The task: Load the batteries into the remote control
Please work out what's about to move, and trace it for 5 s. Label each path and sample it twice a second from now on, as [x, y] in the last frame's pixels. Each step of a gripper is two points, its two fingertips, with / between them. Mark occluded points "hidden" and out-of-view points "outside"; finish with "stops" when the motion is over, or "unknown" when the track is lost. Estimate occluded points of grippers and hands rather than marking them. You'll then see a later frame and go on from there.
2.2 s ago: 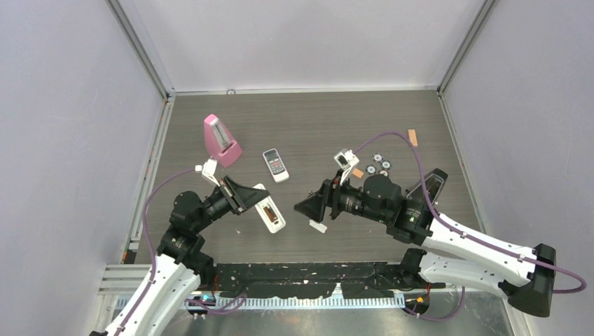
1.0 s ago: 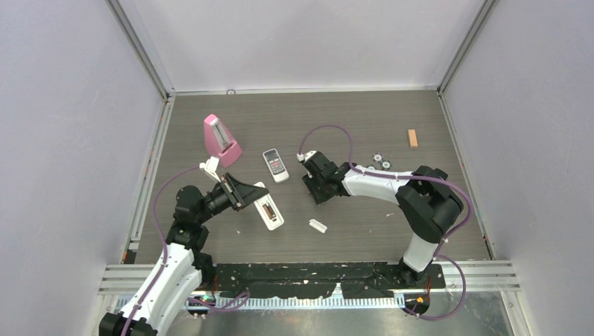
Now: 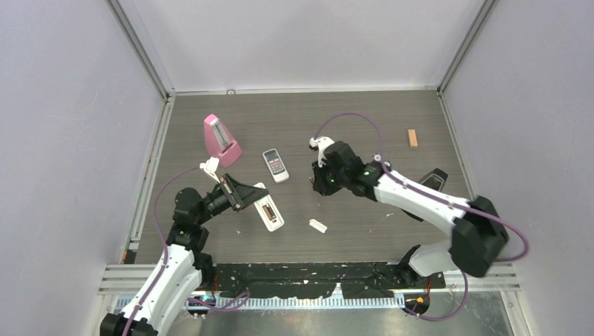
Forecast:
white remote with battery compartment: [268, 206] [266, 208] [263, 208] [263, 208] [263, 208] [263, 208] [263, 208] [260, 204] [257, 199] stops
small dark battery: [312, 181] [285, 198] [268, 210] [265, 210] hidden hidden hidden hidden [260, 200] stops
robot's left gripper: [265, 191]/[266, 190] [264, 191]/[264, 191] [260, 191]/[260, 190] [260, 191]/[260, 190] [261, 191]/[260, 190] [261, 191]/[260, 190] [261, 191]/[260, 190] [258, 188]/[256, 185] [253, 182]/[250, 179] stops
robot's right gripper: [315, 188]/[317, 187] [297, 203]/[299, 202] [271, 219]/[273, 217] [270, 216]/[272, 214] [271, 220]/[274, 218] [270, 220]/[273, 217] [267, 221]/[275, 214] [276, 213]/[294, 202] [266, 208]/[283, 201] [263, 208]/[277, 203] [262, 209]/[274, 205]

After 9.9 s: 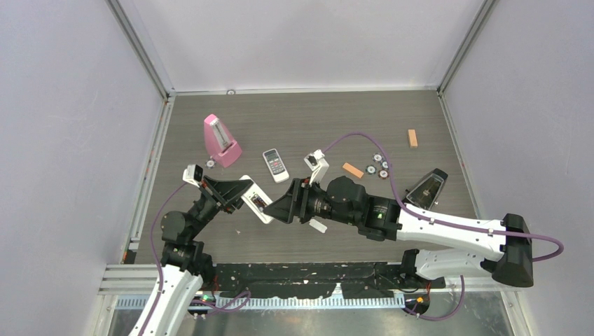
white remote with battery compartment: [257, 199] [257, 199] [257, 199] [256, 199] [254, 199] [261, 206] [264, 214] stops
small dark battery: [260, 200] [260, 201] [259, 201] [258, 201] [257, 200] [264, 210] [266, 219] [265, 221] [265, 221] hidden hidden
robot's left gripper: [253, 182]/[250, 179] [253, 182]/[250, 179] [253, 182]/[250, 179] [253, 182]/[250, 180] [252, 182]/[249, 179] [255, 184]/[253, 182] [263, 196]/[262, 195] stops
robot's right gripper: [265, 211]/[276, 207] [264, 211]/[276, 207] [264, 211]/[274, 208] [263, 209]/[271, 208] [261, 208]/[267, 209] [269, 209]/[281, 208] [265, 221]/[278, 213] [265, 224]/[270, 220] [262, 225]/[273, 218] [257, 225]/[269, 217] [254, 228]/[258, 226]

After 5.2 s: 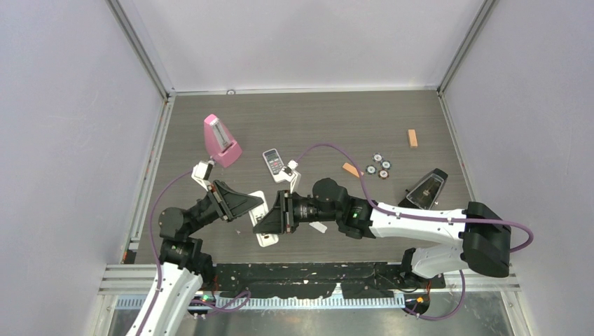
white remote with battery compartment: [263, 218] [264, 218] [264, 218] [263, 214] [262, 212] [262, 212] [262, 212] [263, 213] [264, 213] [274, 216] [290, 205]
small dark battery: hidden hidden [266, 223] [265, 219] [265, 216] [265, 217] [265, 217] [265, 217] [267, 216] [278, 219] [294, 207]
robot's left gripper: [263, 198]/[261, 197] [262, 198]/[261, 198] [262, 199]/[262, 199] [258, 196]/[260, 196] [256, 196]/[257, 194] [256, 195]/[257, 194] [256, 196]/[257, 194] [256, 197]/[257, 195] [257, 196]/[258, 195] [267, 202]/[269, 199] [279, 192]/[281, 188]
robot's right gripper: [255, 228]/[258, 227] [255, 228]/[258, 227] [282, 212]/[291, 208] [310, 212]/[324, 214] [301, 216]/[311, 216] [303, 219]/[315, 221] [305, 219]/[313, 221] [310, 219]/[311, 219] [314, 212]/[314, 212] [322, 204]/[323, 204] [332, 200]/[333, 200]

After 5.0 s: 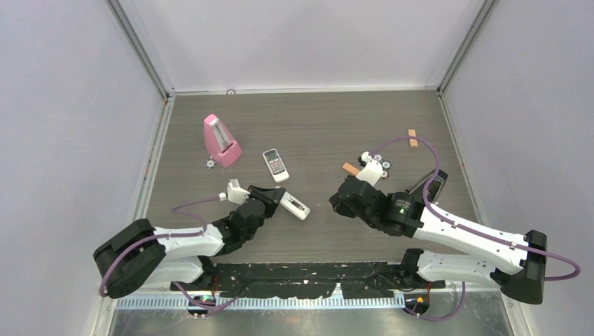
white remote with battery compartment: [291, 204] [293, 208] [295, 216] [295, 219] stops
small dark battery: [295, 205] [298, 210] [300, 216] [299, 219] [298, 222] [298, 223] [298, 223] [298, 223] hidden hidden [298, 223]
white battery cover: hidden hidden hidden hidden hidden [309, 198] [300, 204] [297, 206] stops
robot's left gripper: [280, 191]/[282, 187] [283, 197]/[285, 193] [283, 208]/[287, 195] [280, 225]/[288, 203] [273, 241]/[285, 218] [263, 216]/[281, 214] [281, 194]/[293, 228] [296, 191]/[305, 230] [304, 195]/[310, 225] [306, 204]/[308, 213] [305, 202]/[307, 211]
robot's right gripper: [332, 200]/[333, 200] [332, 200]/[333, 200] [332, 200]/[333, 201] [330, 202]/[331, 202] [327, 200]/[327, 200] [317, 195]/[317, 195] [301, 203]/[301, 204] [296, 204]/[296, 204] [295, 204]/[295, 204] [295, 202]/[296, 202] [302, 197]/[306, 202]

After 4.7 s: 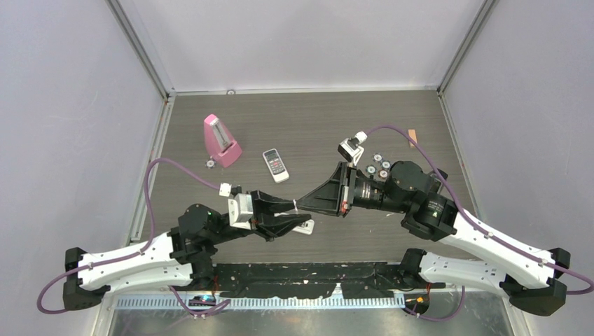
white battery cover: [295, 206] [294, 201] [300, 209] [303, 211] hidden hidden [307, 229] [305, 228] [300, 224] stops
robot's left gripper: [307, 204]/[309, 214] [303, 200]/[305, 210] [302, 209]/[304, 218] [303, 214]/[304, 223] [303, 214]/[305, 223] [301, 202]/[306, 234] [273, 212]/[292, 234] [258, 219]/[276, 215] [265, 219]/[277, 213] stops
robot's right gripper: [297, 202]/[297, 202] [312, 190]/[320, 193] [309, 194]/[324, 189] [304, 202]/[315, 198] [304, 213]/[310, 209] [303, 216]/[305, 216] [311, 222]/[313, 222] [300, 220]/[302, 220] stops

